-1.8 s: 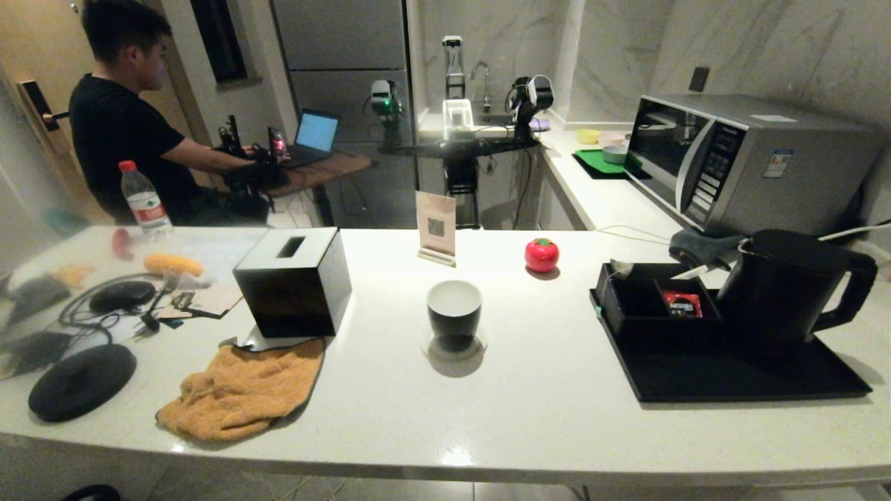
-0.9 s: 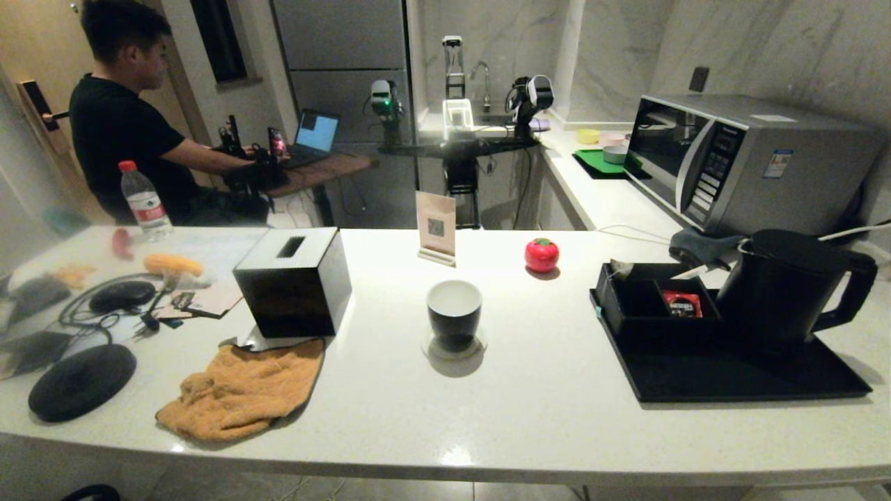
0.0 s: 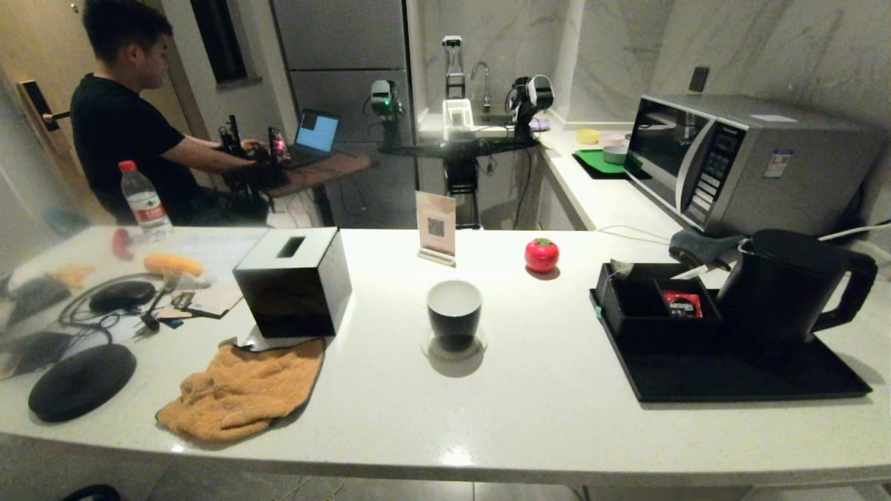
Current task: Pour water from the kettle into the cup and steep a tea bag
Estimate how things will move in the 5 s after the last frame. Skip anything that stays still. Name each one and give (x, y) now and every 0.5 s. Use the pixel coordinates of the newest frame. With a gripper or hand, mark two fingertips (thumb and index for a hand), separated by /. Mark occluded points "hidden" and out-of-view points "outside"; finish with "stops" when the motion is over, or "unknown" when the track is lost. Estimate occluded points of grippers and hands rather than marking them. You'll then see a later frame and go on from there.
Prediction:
hand on the right: (258, 163)/(270, 166) (260, 162)/(273, 163) (284, 158)/(297, 160) (295, 155)/(309, 157) (293, 153)/(307, 153) (293, 151)/(307, 151) (293, 150)/(307, 150) (294, 149)/(308, 149) (298, 153)/(312, 155) (302, 158)/(317, 162) (302, 159)/(317, 163)
hand on the left: (253, 147)/(265, 145) (226, 142)/(237, 141) (226, 145)/(238, 145) (227, 146)/(239, 147) (243, 148)/(255, 147) (253, 149)/(265, 147) (254, 149)/(267, 147) (256, 149)/(269, 147) stops

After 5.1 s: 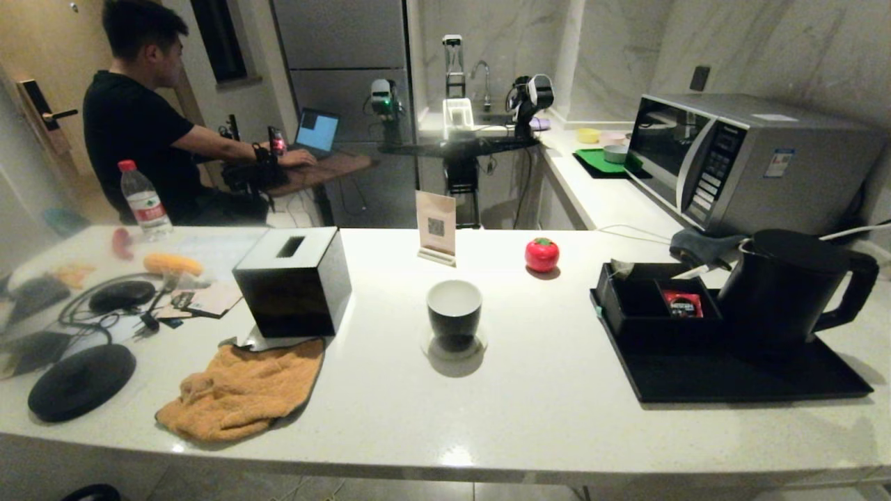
robot's right gripper: outside (864, 355)/outside (855, 322)/outside (845, 321)/outside (836, 310)/outside (829, 300)/outside (824, 285)/outside (824, 273)/outside (813, 272)/(888, 288) (823, 277)/(865, 287) (839, 278)/(857, 282)

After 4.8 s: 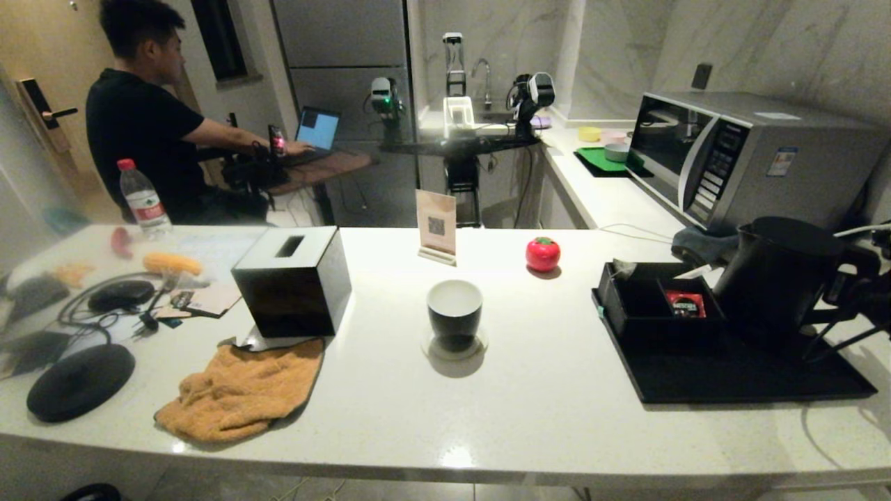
black electric kettle: (781, 280) (784, 280) (787, 278) (791, 275) (802, 268) (815, 261) (822, 248) (797, 241) (768, 235) (719, 231) (680, 235)
robot's right gripper: (838, 278)/(856, 282) (840, 278)/(859, 282) (837, 271)/(856, 275) (844, 263)/(864, 268) (857, 252)/(877, 257) (886, 247)/outside outside outside (835, 214)/(855, 219) (775, 202)/(793, 206) (742, 205)/(760, 207)

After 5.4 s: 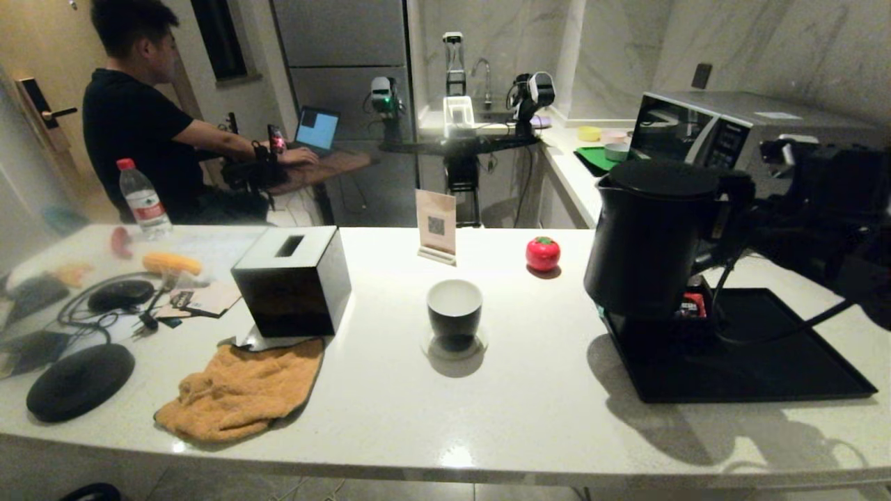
black electric kettle: (653, 238) (636, 246) (617, 254) (599, 261) (587, 269) (575, 276) (565, 282) (557, 286) (545, 288) (535, 287) (532, 285)
hand on the right: (303, 156)/(319, 161) (302, 155)/(316, 161) (255, 154)/(267, 159) (172, 163)/(179, 167) (155, 189)/(157, 198) (137, 214)/(134, 228) (137, 220)/(140, 233) (147, 216)/(160, 225) stops
hand on the left: (260, 147)/(271, 146) (260, 147)/(271, 146) (260, 144)/(271, 142) (250, 142)/(262, 141) (223, 152)/(233, 154) (196, 162)/(205, 168) outside outside outside (183, 196)/(195, 208) (163, 182)/(172, 194)
robot's right gripper: (713, 204)/(732, 206) (693, 211)/(712, 213) (669, 211)/(688, 211) (647, 216)/(665, 215) (633, 222)/(652, 220) (624, 225)/(643, 221) (616, 228)/(635, 223) (604, 227)/(622, 221) (587, 225)/(604, 218) (573, 225)/(589, 217) (567, 225)/(582, 216)

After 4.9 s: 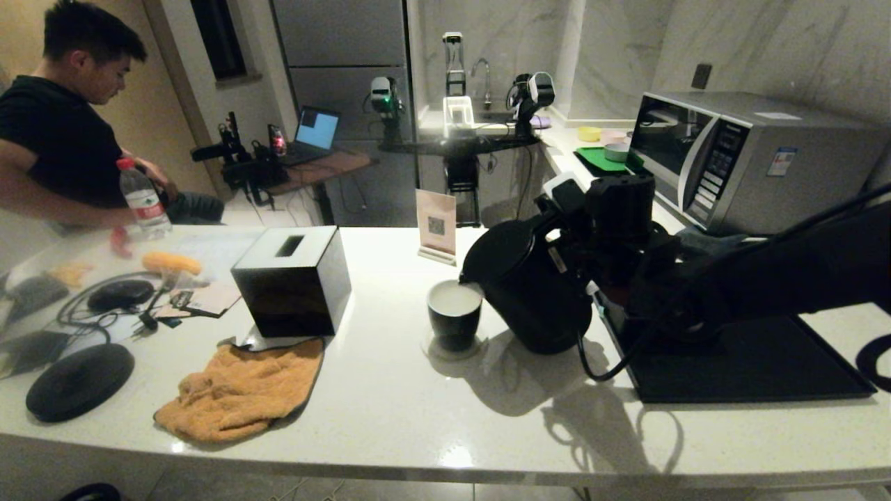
black electric kettle: (532, 284) (533, 287) (535, 288) (538, 287) (539, 287) (542, 286) (544, 284) (539, 274) (532, 269) (544, 259) (593, 231)
hand on the right: (148, 216)/(161, 224) (148, 216)/(161, 224) (148, 216)/(161, 224) (148, 216)/(162, 224) (162, 214)/(176, 221) (182, 210)/(196, 219) (188, 205)/(202, 213) (195, 206)/(210, 214) (195, 201)/(208, 212) (197, 198)/(209, 209) (202, 202)/(214, 214)
hand on the left: (166, 184)/(175, 196) (155, 177)/(162, 187) (179, 196)/(190, 206) (189, 204)/(202, 214) (182, 192)/(195, 200) outside (164, 181)/(175, 188) (174, 189)/(186, 195) (181, 190)/(195, 196) (187, 188)/(200, 195) (189, 194)/(202, 200)
robot's right gripper: (568, 224)/(583, 216) (567, 226)/(581, 217) (567, 225)/(581, 216) (570, 225)/(583, 215) (571, 223)/(584, 212) (572, 221)/(584, 211) (572, 216)/(584, 205) (570, 208)/(583, 198) (570, 213)/(584, 205) (574, 208)/(591, 201) (631, 181)/(649, 177)

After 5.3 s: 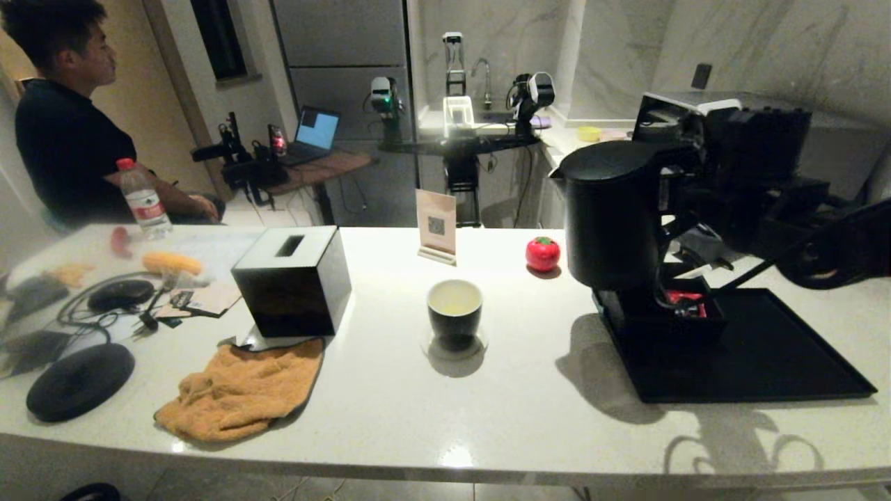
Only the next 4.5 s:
black electric kettle: (620, 216) (716, 215) (803, 218) (820, 241) (813, 260) (803, 273) (798, 280) (792, 286) stops
robot's right gripper: (681, 173)/(701, 172) (804, 186)/(828, 189) outside outside outside (887, 276)/outside (878, 285)/outside (868, 292)/(889, 301) (862, 293)/(883, 302) (859, 297)/(880, 306)

